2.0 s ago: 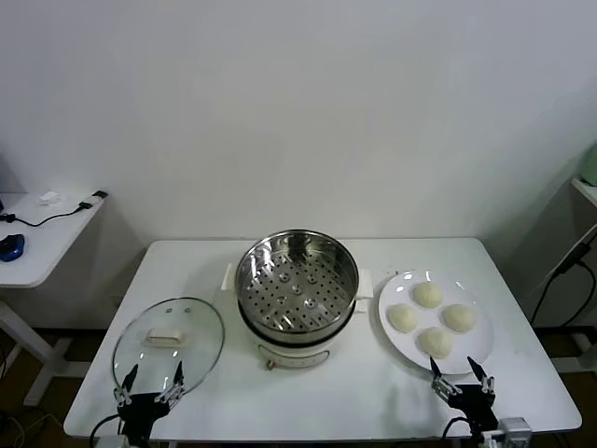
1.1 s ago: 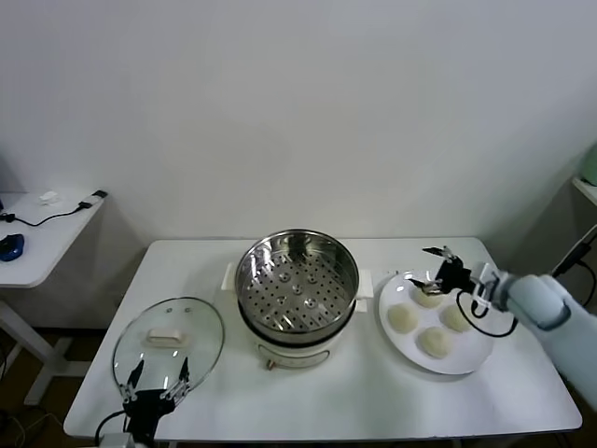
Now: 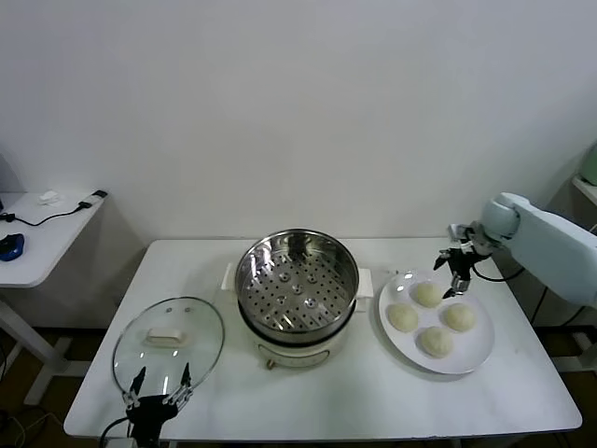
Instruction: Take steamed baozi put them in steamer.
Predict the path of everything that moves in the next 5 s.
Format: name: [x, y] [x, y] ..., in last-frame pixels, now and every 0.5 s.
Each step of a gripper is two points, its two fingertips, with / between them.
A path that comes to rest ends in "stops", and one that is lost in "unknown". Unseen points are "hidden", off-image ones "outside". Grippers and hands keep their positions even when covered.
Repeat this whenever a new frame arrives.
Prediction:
white baozi: [427, 294] [427, 294] [426, 293] [400, 284] [357, 269] [314, 254] [303, 263] [303, 261] stops
robot's left gripper: [145, 368]/[187, 363] [145, 369]/[187, 364] [147, 370]/[189, 365] [152, 371]/[194, 367] [155, 368]/[198, 365] [156, 365]/[199, 363] [158, 365]/[202, 363] [157, 364]/[200, 362] [159, 362]/[202, 360] [164, 360]/[207, 359] [158, 359]/[202, 357]
robot's right gripper: [436, 276]/[444, 305] [432, 283]/[439, 311] [430, 283]/[435, 310] [429, 280]/[435, 304] [390, 219]/[402, 245] [295, 247]/[325, 264] [292, 261]/[322, 269] [288, 258]/[316, 266] [287, 251]/[320, 261] [345, 217]/[374, 241] [409, 268]/[424, 302]

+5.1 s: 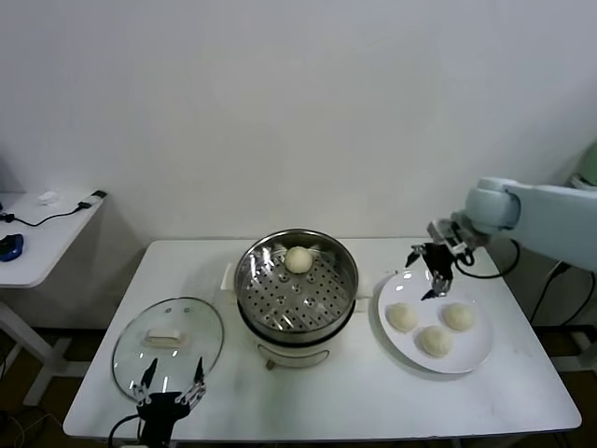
white baozi: [402, 317] [402, 317] [402, 317] [403, 316] [404, 299] [384, 252] [310, 255] [274, 271] [267, 283] stops
robot's left gripper: [157, 359]/[201, 358] [156, 364]/[200, 362] [155, 364]/[199, 361] [153, 362]/[197, 359] [152, 358]/[197, 356] [155, 352]/[200, 351] [158, 348]/[202, 347] [157, 348]/[201, 346] [159, 347]/[203, 346] [163, 346]/[207, 345] [163, 342]/[206, 342]
robot's right gripper: [412, 278]/[426, 311] [414, 297]/[420, 330] [408, 304]/[413, 335] [405, 306]/[409, 335] [408, 291]/[413, 318] [382, 228]/[389, 258] [305, 240]/[310, 272] [273, 260]/[277, 290] [267, 272]/[269, 303] [282, 247]/[288, 280] [398, 252]/[409, 286]

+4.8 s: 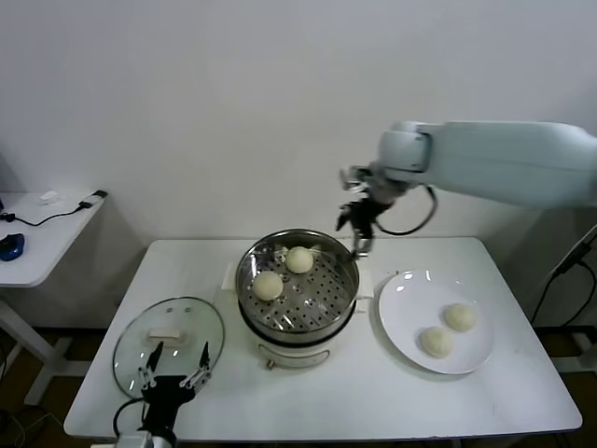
white baozi: [436, 342] [436, 342] [435, 341] [430, 330] [420, 303] [409, 275] [327, 269] [313, 287] [299, 305] [291, 317] [291, 317]
robot's right gripper: [349, 234]/[358, 268] [431, 288]/[443, 323] [438, 315]/[447, 349] [434, 325]/[443, 359] [436, 330]/[443, 357] [404, 267]/[417, 292] [316, 265]/[342, 285] [286, 313]/[318, 320] [280, 323]/[310, 327] [273, 304]/[312, 311] [359, 236]/[390, 260]

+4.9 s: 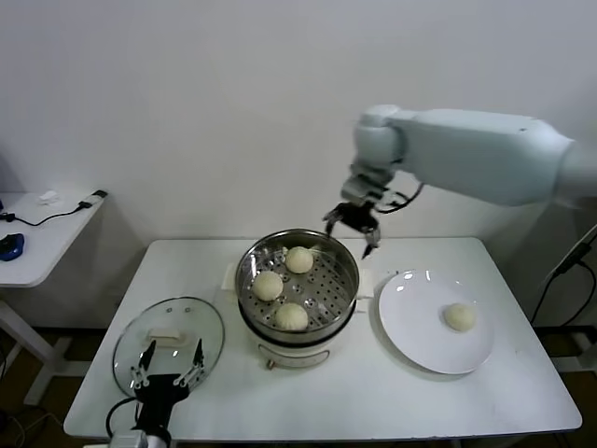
white baozi: [459, 316] [459, 316] [458, 316] [458, 316] [459, 314] [404, 255] [338, 257] [331, 273] [326, 286] stops
robot's right gripper: [331, 244]/[366, 264] [436, 261]/[456, 292] [463, 295]/[475, 327] [458, 302]/[466, 333] [460, 306]/[464, 328] [417, 251]/[420, 273] [342, 247]/[343, 271] [326, 266]/[328, 289] [328, 277]/[331, 300] [320, 255]/[324, 288] [333, 180]/[317, 210]

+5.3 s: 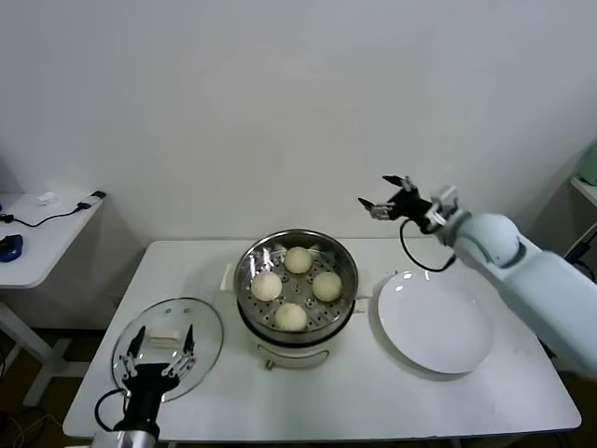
glass lid with white handle: [168, 349] [168, 349] [168, 349] [168, 349] [168, 349] [168, 349] [166, 348] [168, 332] [173, 308] [178, 283] [234, 280]
robot's left gripper: [146, 329]/[192, 327] [124, 314]/[174, 316] [108, 322]/[152, 332] [130, 337]/[154, 352] [142, 330]/[159, 348] [146, 315]/[159, 333] [152, 317]/[160, 330] [152, 323]/[154, 325] [125, 294]/[127, 296] [147, 255]/[149, 257] [229, 246]/[231, 248]
robot's right gripper: [379, 179]/[354, 202] [467, 235]/[433, 245] [491, 309]/[454, 313] [484, 330]/[446, 332] [485, 338]/[447, 338] [484, 338]/[446, 338] [478, 336]/[440, 336] [476, 331]/[438, 332] [477, 328]/[440, 329] [471, 327]/[434, 329] [470, 327]/[433, 329]

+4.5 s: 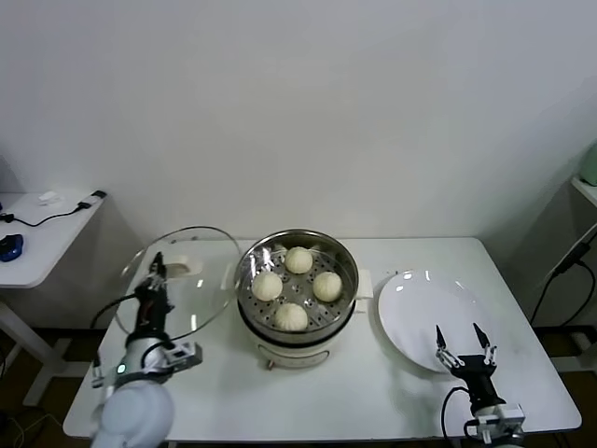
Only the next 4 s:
glass lid with white handle: [178, 283] [234, 280] [290, 277] [299, 280] stops
robot's left gripper: [147, 255]/[149, 257] [229, 246]/[231, 248] [274, 242]/[275, 245] [290, 247]/[290, 250] [287, 251]/[287, 254] [292, 250]/[293, 259] [291, 240]/[300, 264] [256, 235]/[287, 257] [177, 274]/[219, 282]
robot's right gripper: [471, 327]/[434, 329] [470, 327]/[433, 329] [470, 328]/[433, 330] [469, 330]/[432, 331] [468, 333]/[431, 334] [467, 330]/[430, 333] [461, 331]/[425, 334] [455, 327]/[419, 330] [456, 323]/[420, 323]

